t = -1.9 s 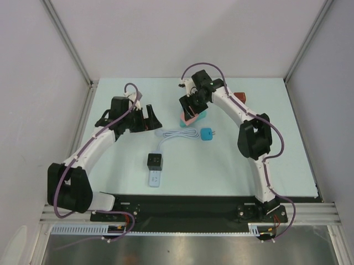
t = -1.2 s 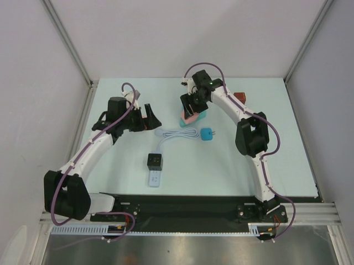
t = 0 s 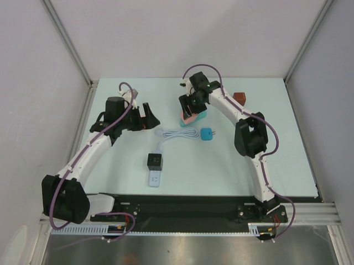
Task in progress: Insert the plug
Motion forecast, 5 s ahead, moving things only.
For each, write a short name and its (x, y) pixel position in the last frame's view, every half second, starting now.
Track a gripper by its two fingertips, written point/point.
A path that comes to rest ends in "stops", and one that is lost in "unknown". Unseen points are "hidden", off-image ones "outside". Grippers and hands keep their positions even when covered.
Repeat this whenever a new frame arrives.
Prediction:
pink cube plug adapter: (189, 116) (185, 115) (184, 115) (182, 114) stops
teal triangular power strip: (192, 115) (190, 114) (189, 113) (187, 112) stops
dark red cube plug adapter: (239, 99) (239, 99) (239, 99) (239, 99) (239, 99) (239, 99) (239, 99) (239, 99) (239, 99) (239, 98) (226, 104)
robot's right gripper: (185, 118)/(194, 114) (182, 119)/(191, 114) (180, 119)/(190, 114) (179, 119)/(188, 114) (178, 118)/(187, 113) (177, 117)/(187, 111) (177, 97)/(193, 90) (222, 90)/(239, 87) (236, 96)/(251, 94) (233, 102)/(246, 100) (229, 103)/(239, 101)

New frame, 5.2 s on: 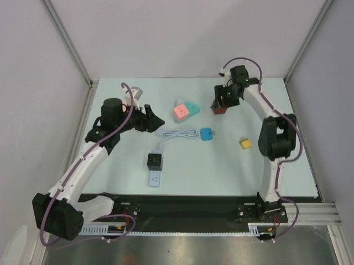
dark red cube plug adapter: (220, 107) (178, 122) (172, 121) (168, 124) (174, 122) (181, 119) (189, 116) (193, 109) (192, 104) (191, 101) (190, 100)
robot's left gripper: (153, 119)/(164, 121) (160, 120)/(173, 131) (163, 122)/(175, 136) (164, 124)/(174, 134) (169, 123)/(178, 132) (175, 128)/(183, 136) (188, 122)/(190, 128) (193, 113)/(192, 117) (193, 109)/(191, 112) (193, 107)/(190, 110) (192, 106)/(190, 108)
robot's right gripper: (215, 108)/(225, 107) (178, 124)/(186, 121) (172, 123)/(179, 121) (167, 127)/(173, 125) (171, 123)/(177, 122) (178, 119)/(185, 116) (192, 122)/(195, 111) (195, 120)/(198, 105) (191, 114)/(195, 98) (192, 107)/(196, 94) (188, 102)/(192, 91)

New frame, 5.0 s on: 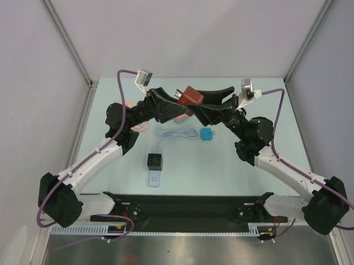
dark red cube plug adapter: (190, 100) (190, 94) (194, 85) (200, 101) (201, 105) (200, 107) (201, 108) (206, 94) (200, 102) (199, 107) (198, 105)
robot's left gripper: (192, 106)/(190, 108) (188, 112)/(190, 116) (150, 118)/(166, 121) (136, 126)/(155, 130) (134, 126)/(153, 128) (134, 126)/(153, 128) (154, 100)/(165, 101) (173, 101)/(178, 102) (177, 104)/(181, 106) stops
robot's right gripper: (188, 102)/(192, 92) (189, 94)/(196, 86) (188, 86)/(198, 83) (195, 97)/(205, 94) (195, 104)/(203, 102) (194, 106)/(202, 103) (196, 107)/(204, 105) (201, 93)/(208, 90) (195, 102)/(202, 97) (194, 107)/(200, 102) (192, 105)/(199, 100)

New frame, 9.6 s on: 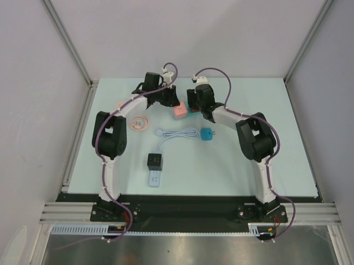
robot's right gripper: (189, 104)/(199, 102) (189, 105)/(201, 103) (187, 104)/(201, 99) (191, 103)/(204, 98) (191, 104)/(200, 100) (192, 105)/(201, 102) (190, 105)/(199, 102) (189, 106)/(199, 104) (187, 113)/(201, 109) (190, 108)/(202, 104) (195, 106)/(197, 105)

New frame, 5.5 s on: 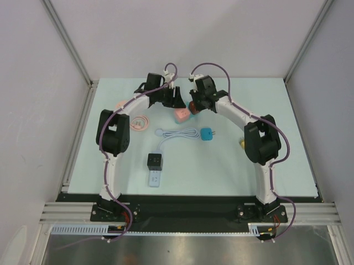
small yellow plug: (245, 144) (245, 144) (245, 144) (245, 144) (245, 144) (245, 144) (245, 144) (245, 144) (244, 144) (222, 124) (198, 121)
round pink socket with coiled cord: (132, 115) (132, 115) (132, 115) (132, 121) (134, 129) stops
robot's left gripper: (179, 105)/(186, 107) (161, 90)/(170, 90) (123, 116)/(132, 113) (126, 125)/(130, 124) (130, 139)/(136, 136) (136, 115)/(148, 111) (159, 118)/(169, 119) (157, 123)/(168, 124) (157, 123)/(168, 125) (160, 121)/(170, 125) (178, 116)/(189, 128)
robot's right gripper: (195, 107)/(198, 106) (196, 104)/(202, 103) (197, 125)/(202, 123) (197, 124)/(203, 123) (216, 129)/(222, 128) (234, 144)/(251, 142) (237, 144)/(251, 142) (238, 141)/(250, 139) (242, 142)/(247, 141) (221, 120)/(228, 123) (198, 113)/(199, 119)

